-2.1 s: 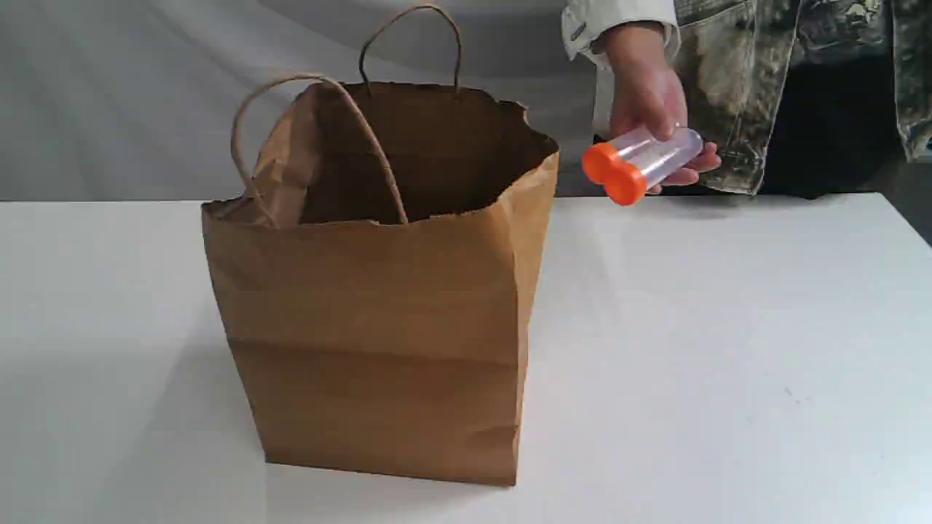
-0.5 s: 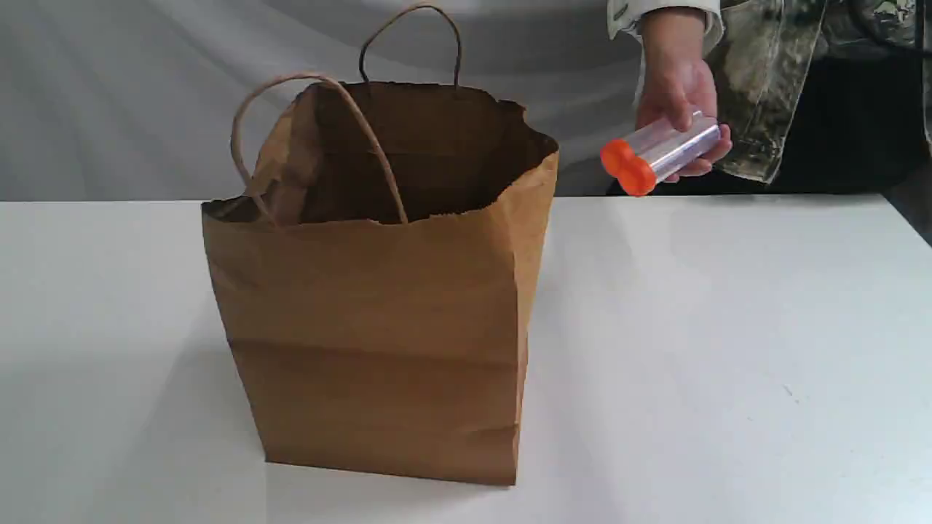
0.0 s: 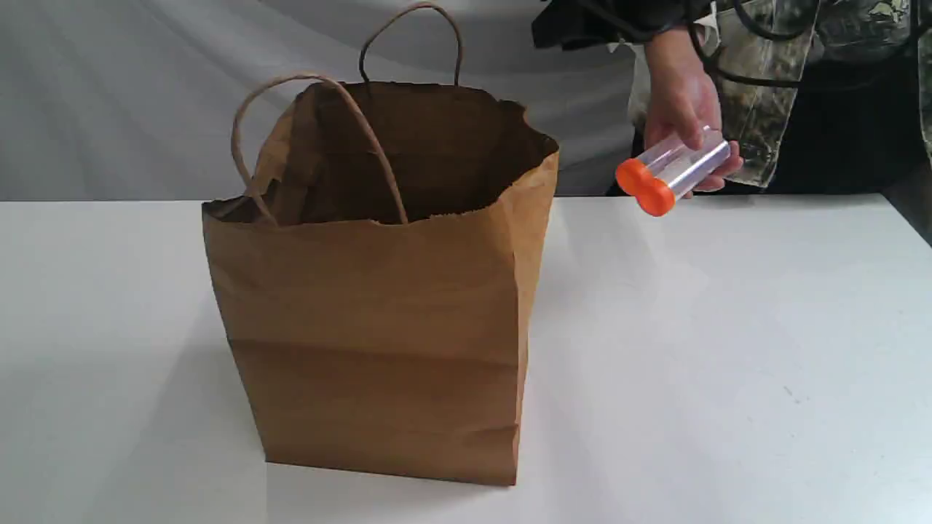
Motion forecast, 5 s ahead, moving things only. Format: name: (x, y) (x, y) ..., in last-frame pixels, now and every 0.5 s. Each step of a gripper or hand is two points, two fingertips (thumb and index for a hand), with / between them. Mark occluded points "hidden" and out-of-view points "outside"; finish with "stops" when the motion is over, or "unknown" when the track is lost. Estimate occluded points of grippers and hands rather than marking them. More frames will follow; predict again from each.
brown paper bag: (386, 279) (387, 284) (380, 287) (380, 288) (379, 290) (379, 291) (397, 289) stops
clear tube with orange cap: (683, 175) (683, 176) (686, 175) (690, 175) (697, 178) (703, 180) (704, 180) (706, 183) (702, 184) (693, 182) (692, 178)
clear tube with orange cap: (660, 159) (660, 160) (663, 159) (667, 159) (672, 161) (677, 163) (678, 163) (679, 166) (676, 166) (668, 164) (666, 160)
right gripper: (534, 35)/(565, 42) (499, 102)/(561, 112) (492, 58)/(553, 64) (489, 111)/(513, 105) (484, 146)/(511, 132) (479, 180)/(510, 160) (492, 176)/(512, 166) (494, 175)/(508, 169) (489, 174)/(503, 168) (485, 172)/(499, 167) (479, 172)/(494, 167)
hand on the left: (695, 144)/(684, 195) (696, 147)/(687, 194) (699, 146)/(690, 192) (705, 146)/(696, 192) (712, 148)/(703, 194) (719, 150)/(709, 196) (718, 149)/(710, 196) (720, 151)/(712, 198) (716, 152)/(708, 199) (708, 151)/(699, 198) (706, 148)/(699, 195)

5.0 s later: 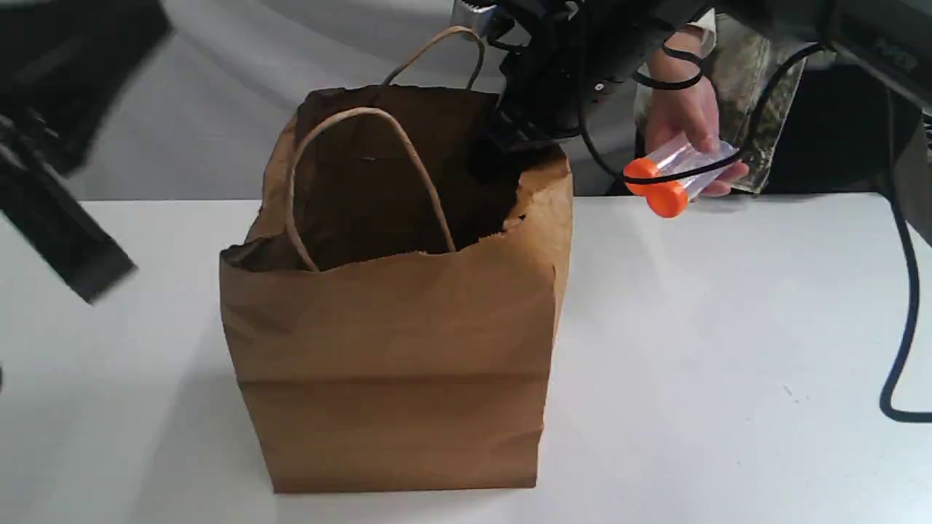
brown paper bag: (400, 288) (400, 290) (400, 288) (399, 288) (401, 288) (396, 277) (399, 266) (434, 259) (469, 227) (431, 254) (423, 259)
clear tube with orange cap: (692, 178) (693, 173) (699, 175) (706, 179) (712, 177) (708, 169) hidden hidden hidden hidden hidden
left gripper: (102, 0)/(166, 20) (242, 178)/(299, 262) (275, 188)/(319, 284) (298, 195)/(329, 246) (344, 193)/(358, 217) (402, 101)/(411, 112) (444, 13)/(453, 23) (440, 53)/(449, 63) (403, 131)/(412, 141) (371, 133)/(383, 148) (323, 82)/(399, 166)
right gripper: (479, 172)/(494, 167) (478, 170)/(492, 166) (476, 170)/(491, 166) (475, 170)/(489, 166) (475, 162)/(489, 161) (509, 151)/(523, 155) (571, 164)/(582, 169) (565, 156)/(580, 167) (513, 90)/(539, 119) (487, 82)/(496, 117) (477, 79)/(491, 93)
hand on the left: (706, 148)/(699, 195) (705, 144)/(699, 191) (714, 146)/(706, 192) (720, 149)/(713, 195) (724, 145)/(719, 192) (721, 138)/(717, 185) outside (492, 17)/(433, 35) outside (679, 137)/(671, 163) (676, 93)/(664, 108)

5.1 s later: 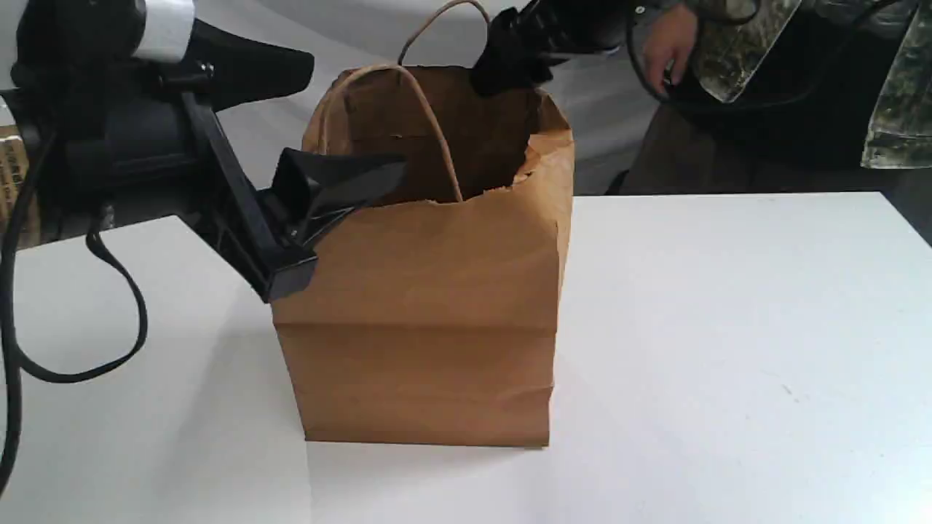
left gripper: (313, 68)/(405, 170) (186, 0)/(307, 86) outside outside outside outside outside outside outside outside outside
right gripper: (476, 79)/(492, 87) (501, 9)/(513, 17) outside outside (716, 65)/(798, 35) (797, 85)/(802, 103) (800, 121)/(804, 137) (824, 127)/(826, 143) (803, 140)/(815, 149) (788, 236)/(815, 223) (808, 302)/(825, 290)
hand on the left: (676, 82)/(663, 95) (646, 67)/(635, 87) (566, 80)/(559, 97) (486, 68)/(476, 80) (481, 65)/(473, 79) (496, 69)/(487, 83) (547, 79)/(535, 94) (640, 88)/(629, 107) (660, 77)/(650, 96) (678, 76)/(665, 95) (673, 76)/(662, 95)
hand on the right: outside outside (825, 138)/(821, 162) (691, 118)/(689, 139) (654, 118)/(652, 137) (710, 121)/(710, 140) (810, 132)/(813, 153) (906, 137)/(912, 157) outside (892, 189)/(899, 209) (897, 186)/(902, 209)

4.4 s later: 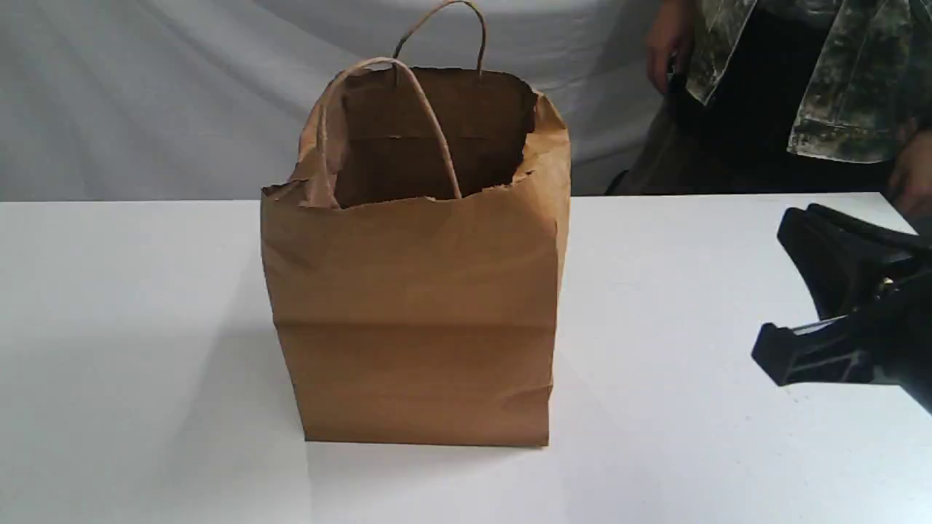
right gripper: (783, 223)/(813, 210) (804, 289)/(823, 277) (824, 355)/(833, 344) outside outside outside outside outside outside outside outside
hand on the left: (679, 76)/(666, 95) (674, 76)/(663, 95) (670, 76)/(660, 96) (666, 83)/(657, 103) (663, 90)/(654, 109) (664, 92)/(655, 111) (665, 93)/(657, 113) (667, 92)/(658, 112) stops
hand on the right: (891, 189)/(899, 210) (896, 186)/(901, 209) (901, 183)/(904, 208) (911, 188)/(915, 211) (920, 192)/(925, 214) stops

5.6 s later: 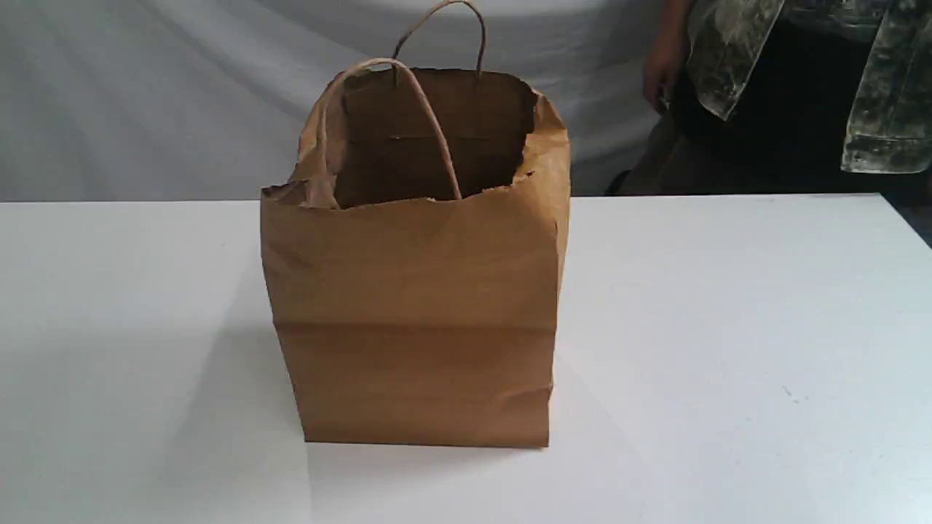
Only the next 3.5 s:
hand on the left: (668, 96)/(661, 112) (680, 115)/(671, 135) (690, 101)/(681, 121) (688, 102)/(679, 122) (673, 88)/(663, 110) (651, 93)/(643, 112) (630, 91)/(624, 110) (610, 88)/(603, 108)
hand on the right: outside outside outside outside outside (915, 179)/(919, 200) (881, 167)/(884, 191) (835, 156)/(837, 180)

